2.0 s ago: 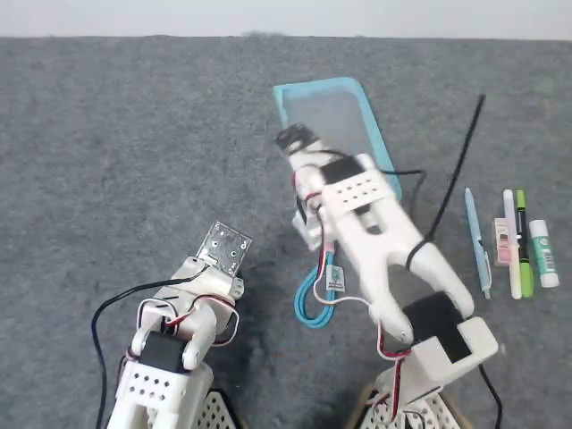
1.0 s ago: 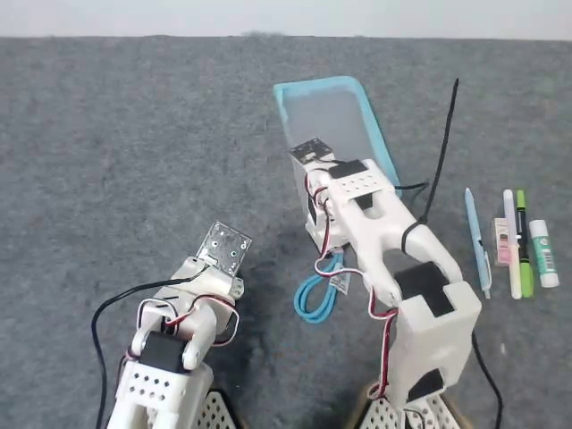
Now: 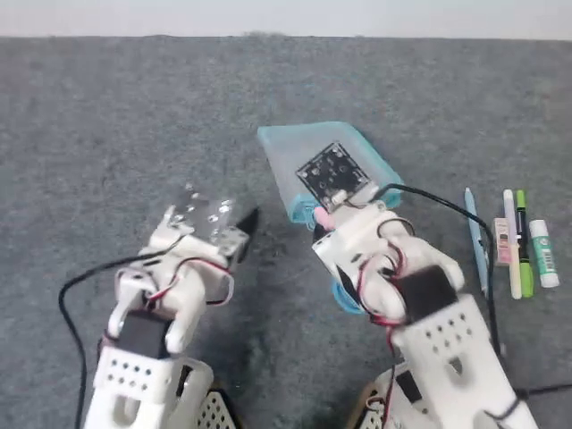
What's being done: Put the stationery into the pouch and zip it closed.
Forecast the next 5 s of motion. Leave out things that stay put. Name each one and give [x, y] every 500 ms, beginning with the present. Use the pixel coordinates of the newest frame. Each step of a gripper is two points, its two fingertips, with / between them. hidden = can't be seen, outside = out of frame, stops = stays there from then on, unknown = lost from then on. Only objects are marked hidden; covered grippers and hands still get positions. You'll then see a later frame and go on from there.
blue mesh zipper pouch: [329, 171] [328, 167] [327, 163] [321, 159] [315, 156] [310, 153] [309, 150] [309, 147] [314, 147] [323, 150] [333, 152]
left gripper: [206, 207]/[258, 207] [228, 200]/[280, 205] [245, 195]/[295, 203] [236, 195]/[284, 204] [228, 196]/[273, 205] [221, 195]/[265, 206] [209, 193]/[253, 202] [162, 186]/[211, 185] [149, 184]/[201, 180] [160, 184]/[212, 183] [170, 185]/[223, 186]
right gripper: [325, 231]/[334, 225] [323, 232]/[332, 226] [319, 234]/[327, 228] [306, 239]/[314, 232] [294, 244]/[302, 237] [282, 246]/[290, 239] [273, 245]/[281, 238] [268, 241]/[276, 234] [275, 240]/[283, 233] [291, 241]/[299, 234] [306, 242]/[314, 235]

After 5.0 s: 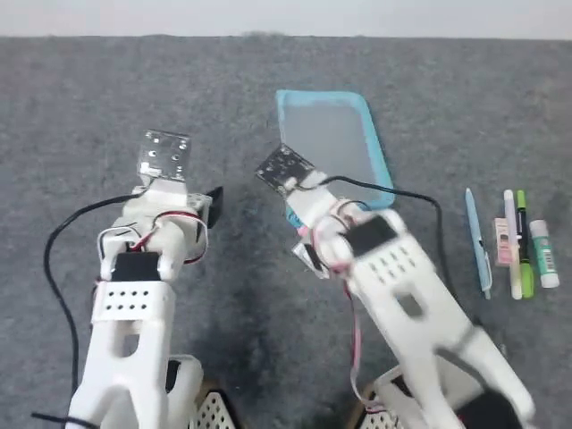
blue mesh zipper pouch: [333, 152] [333, 161] [334, 165] [332, 164] [327, 162] [335, 168] [351, 179] [355, 184] [365, 198] [375, 213] [347, 199]
left gripper: [170, 185]/[223, 186] [230, 200]/[280, 220] [255, 209]/[303, 234] [254, 206]/[302, 224] [239, 198]/[289, 209] [234, 199]/[284, 209] [238, 203]/[287, 215] [240, 212]/[286, 224] [249, 213]/[282, 223] [257, 214]/[279, 223] [248, 212]/[265, 219]
right gripper: [306, 242]/[314, 235] [311, 238]/[319, 231] [311, 239]/[319, 231] [315, 247]/[323, 240] [326, 255]/[334, 248] [335, 256]/[343, 249] [340, 254]/[348, 247] [333, 249]/[342, 242] [329, 265]/[337, 257] [325, 281]/[333, 273] [356, 268]/[364, 260]

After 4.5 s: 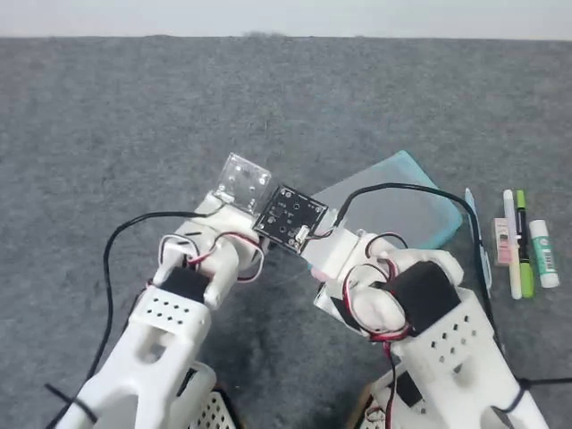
blue mesh zipper pouch: [375, 213] [347, 199] [319, 184] [305, 179] [300, 181] [300, 181] [304, 181] [307, 181] [307, 181] [311, 182] [327, 183]
white and green glue stick: [543, 254] [543, 254] [543, 254] [543, 254] [543, 254] hidden hidden hidden hidden [387, 232] [336, 267]
left gripper: [257, 214]/[279, 223] [248, 212]/[265, 219] [240, 210]/[251, 215] [235, 210]/[243, 214] [231, 209]/[239, 213] [233, 209]/[241, 214] [240, 211]/[247, 216] [245, 213]/[252, 217] [245, 213]/[252, 217] [249, 214]/[256, 218] [268, 220]/[275, 224]
right gripper: [325, 281]/[333, 273] [356, 268]/[364, 260] [387, 255]/[394, 247] [403, 257]/[411, 249] [427, 264]/[448, 252] [465, 264]/[493, 251] [504, 261]/[531, 253] [536, 258]/[560, 253] [513, 251]/[531, 247] [383, 246]/[400, 238] [332, 274]/[346, 264]

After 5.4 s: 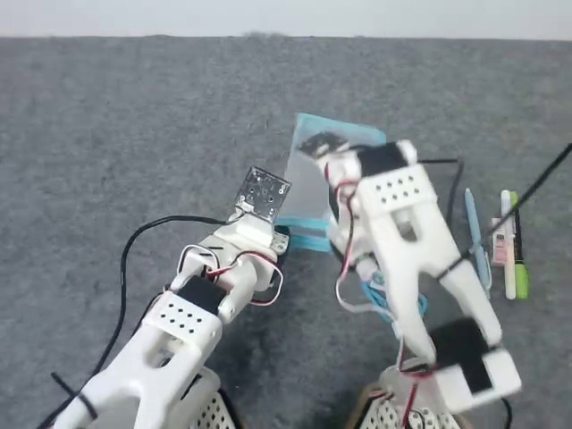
blue mesh zipper pouch: [330, 183] [324, 174] [322, 175] [316, 176] [309, 175] stops
white and green glue stick: [354, 249] [349, 212] [336, 203] [322, 181] [334, 148] stops
green and black highlighter: [518, 245] [518, 245] [518, 245] [518, 245] [518, 245] [518, 245] [519, 244] [522, 243] [530, 244] [451, 225] [334, 253]
left gripper: [277, 223]/[284, 227] [284, 220]/[291, 224] [276, 216]/[283, 220] [259, 208]/[266, 213] [252, 203]/[259, 208] [252, 208]/[259, 212] [252, 209]/[259, 214] [252, 209]/[259, 214] [252, 209]/[259, 214] [252, 206]/[259, 211] [253, 203]/[260, 207]
right gripper: [343, 249]/[358, 240] [342, 216]/[359, 206] [344, 211]/[366, 199] [379, 212]/[406, 199] [492, 242]/[515, 241] [516, 251]/[539, 253] [515, 253]/[536, 253] [516, 252]/[530, 252] [528, 254]/[539, 251] [458, 248]/[468, 243] [349, 276]/[358, 269]

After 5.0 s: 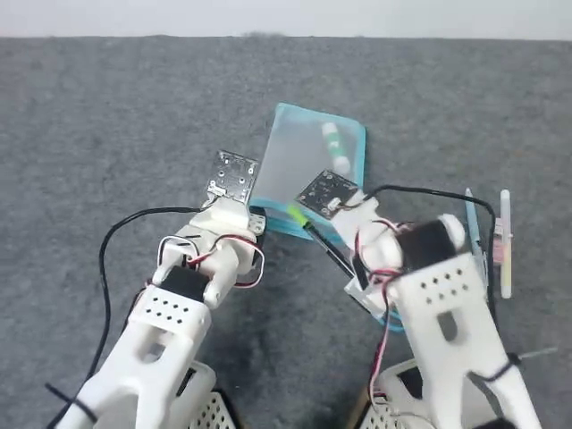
green and black highlighter: [334, 253] [350, 240] [350, 207] hidden [330, 156] stops
left gripper: [253, 203]/[260, 207] [264, 206]/[272, 211] [270, 207]/[277, 212] [268, 207]/[275, 211] [268, 210]/[275, 214] [267, 213]/[275, 218] stops
right gripper: [349, 276]/[358, 269] [357, 258]/[367, 251] [350, 216]/[361, 209] [356, 198]/[373, 189] [434, 189]/[457, 185] [501, 234]/[523, 234] [530, 255]/[551, 257] [519, 256]/[539, 257] [502, 256]/[522, 257] stops

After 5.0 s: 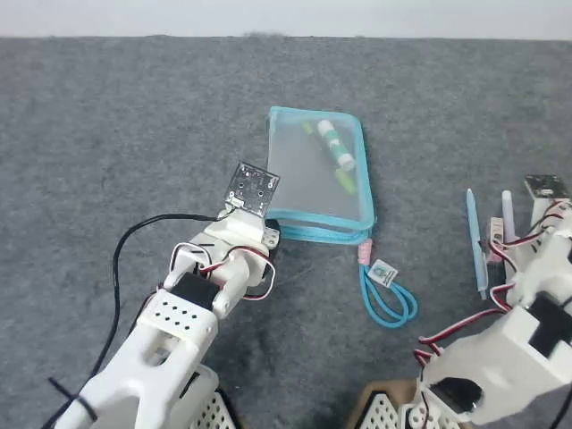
blue mesh zipper pouch: [319, 175] [319, 175] [320, 174] [320, 173] [320, 173] [320, 173] [320, 173] [310, 170] [308, 170] [311, 164] [305, 163]
white and green glue stick: [336, 145] [336, 145] [337, 144] [338, 144] [338, 144] [338, 144] [338, 144] [335, 143] [333, 143] [324, 132] [319, 131]
green and black highlighter: [330, 157] [330, 157] [331, 157] [332, 156] [332, 156] [332, 156] [332, 156] [328, 156] [326, 155] [321, 146] [314, 143]
pastel pink-yellow pen: [510, 245] [457, 227] [390, 249] [360, 267] [376, 258] [365, 246] [351, 238] [337, 248] [342, 247] [345, 203] hidden
left gripper: [267, 214]/[274, 219] [267, 212]/[274, 217] [268, 210]/[275, 215] [268, 209]/[275, 214] [268, 209]/[275, 214] [268, 209]/[275, 214] [268, 209]/[275, 214] [256, 200]/[264, 205] [253, 198]/[260, 203] [264, 198]/[271, 203] [264, 199]/[271, 204]
right gripper: [505, 256]/[517, 256] [462, 250]/[473, 245] [396, 267]/[405, 259] [362, 275]/[370, 266] [373, 264]/[381, 255] [364, 255]/[374, 246] [355, 250]/[365, 241] [345, 262]/[354, 253] [346, 257]/[355, 248] [350, 212]/[357, 203] [323, 225]/[332, 216]

